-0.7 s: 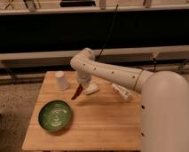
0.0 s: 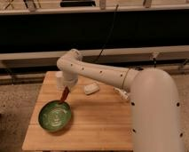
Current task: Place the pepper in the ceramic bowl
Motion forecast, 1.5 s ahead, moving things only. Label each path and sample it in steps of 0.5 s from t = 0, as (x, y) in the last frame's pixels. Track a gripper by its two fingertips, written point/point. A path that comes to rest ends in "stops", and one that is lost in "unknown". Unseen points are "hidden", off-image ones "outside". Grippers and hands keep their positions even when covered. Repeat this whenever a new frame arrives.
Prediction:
dark red pepper: (64, 95) (59, 101) (55, 106) (58, 107)
robot's right gripper: (70, 92)/(69, 92) (65, 97)/(62, 96) (66, 105)/(53, 98) (68, 106)/(50, 98)

